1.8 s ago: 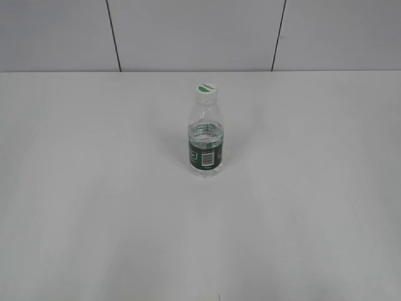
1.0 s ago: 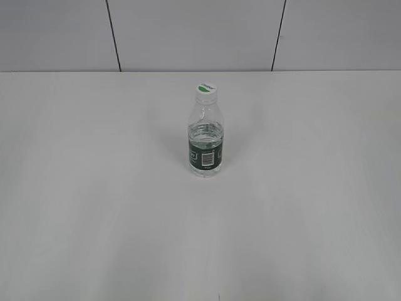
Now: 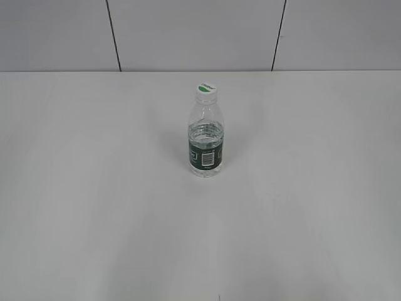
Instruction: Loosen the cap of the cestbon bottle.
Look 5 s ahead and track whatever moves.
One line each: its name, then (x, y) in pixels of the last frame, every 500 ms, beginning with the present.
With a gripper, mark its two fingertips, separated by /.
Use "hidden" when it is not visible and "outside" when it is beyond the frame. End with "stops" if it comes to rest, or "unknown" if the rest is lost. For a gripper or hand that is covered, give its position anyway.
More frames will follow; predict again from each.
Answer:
white and green bottle cap: (206, 91) (206, 91) (206, 91) (206, 91) (206, 91) (206, 91) (206, 91) (206, 91) (206, 91) (209, 91) (214, 92)
robot's left gripper: outside outside outside outside outside outside/(2, 96) (32, 108)/(58, 115) (86, 114)/(106, 122) (139, 125)/(152, 136) (170, 131)/(177, 145) (201, 142)/(206, 158)
robot's right gripper: outside outside outside outside outside outside outside (393, 86)/outside (383, 67)/outside (380, 74)/outside (379, 75)/outside

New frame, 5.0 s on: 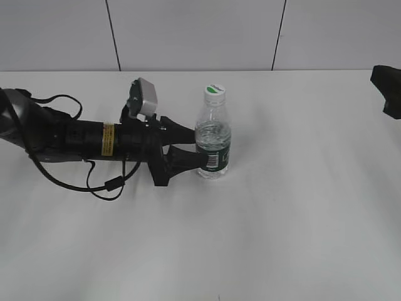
robot's left gripper: (203, 142)/(208, 159) (214, 144)/(223, 165) (218, 138)/(228, 156) (220, 140)/(228, 155) (222, 144)/(229, 159) (222, 144)/(229, 160) (222, 145)/(229, 161) (222, 145)/(229, 162) stops
robot's right gripper: (379, 75)/outside (379, 74)/outside (379, 74)/outside (380, 73)/outside outside outside (368, 38)/(395, 38) (278, 70)/(303, 67) (251, 84)/(276, 82) (247, 89)/(271, 85) (225, 89)/(248, 84)

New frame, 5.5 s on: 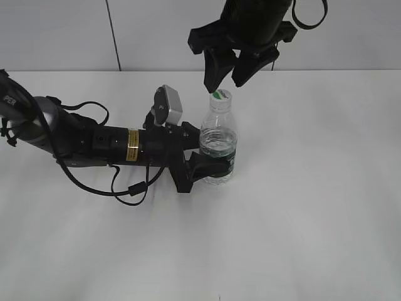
robot's right gripper: (210, 89)/(233, 83) (206, 101)/(228, 95) (211, 100)/(226, 95) (215, 103)/(223, 93) (219, 104)/(221, 90) (208, 103)/(220, 80) (208, 64)/(237, 59) (210, 94)/(237, 89) (206, 100)/(231, 95) (212, 101)/(228, 95) (221, 105)/(219, 91)

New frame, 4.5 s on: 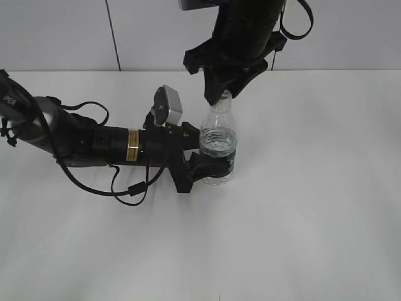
white and green bottle cap: (221, 97) (221, 97) (221, 97) (221, 97) (221, 97) (221, 97) (221, 97) (221, 97) (220, 95) (220, 94) (215, 52)
robot's right gripper: (212, 101)/(228, 95) (221, 105)/(218, 91) (222, 105)/(216, 90) (215, 98)/(217, 70) (204, 78)/(240, 73) (207, 92)/(236, 88) (207, 101)/(234, 97) (212, 101)/(229, 97) (220, 106)/(219, 91) (226, 105)/(214, 91) (220, 59)/(209, 42)

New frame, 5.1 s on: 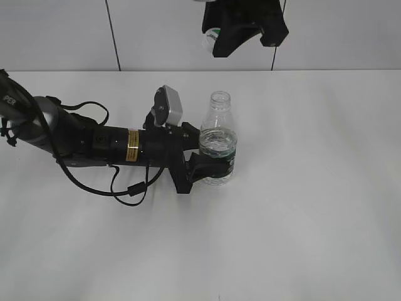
white and green bottle cap: (214, 40) (230, 43) (267, 73) (304, 104) (326, 135) (304, 162) (297, 163) stops
robot's left gripper: (223, 149)/(229, 166) (223, 149)/(229, 166) (223, 149)/(229, 166) (223, 149)/(229, 166) (223, 149)/(229, 166) (223, 149)/(229, 166) (223, 149)/(229, 166) (224, 149)/(229, 166) (209, 155)/(212, 181) (152, 128)/(156, 147) (70, 53)/(92, 71)
robot's right gripper: (219, 52)/(210, 34) (221, 45)/(233, 34) (262, 32)/(281, 26) (323, 78)/(341, 75) (318, 141)/(335, 138) (292, 164)/(307, 164) (287, 165)/(302, 164) (279, 165)/(308, 162) (279, 165)/(308, 162) (281, 151)/(310, 149) (285, 127)/(315, 125)

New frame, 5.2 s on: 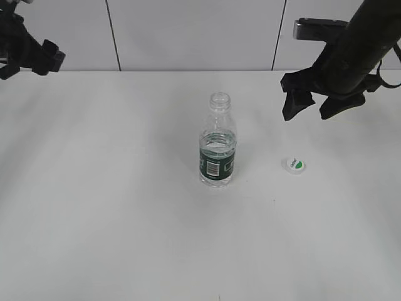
robot's left gripper: (34, 39)/(62, 53) outside outside outside outside outside stops
robot's right gripper: (287, 118)/(318, 116) (293, 89)/(326, 87) (319, 100)/(354, 95) (358, 98)/(395, 92) (400, 112)/outside outside outside outside stops

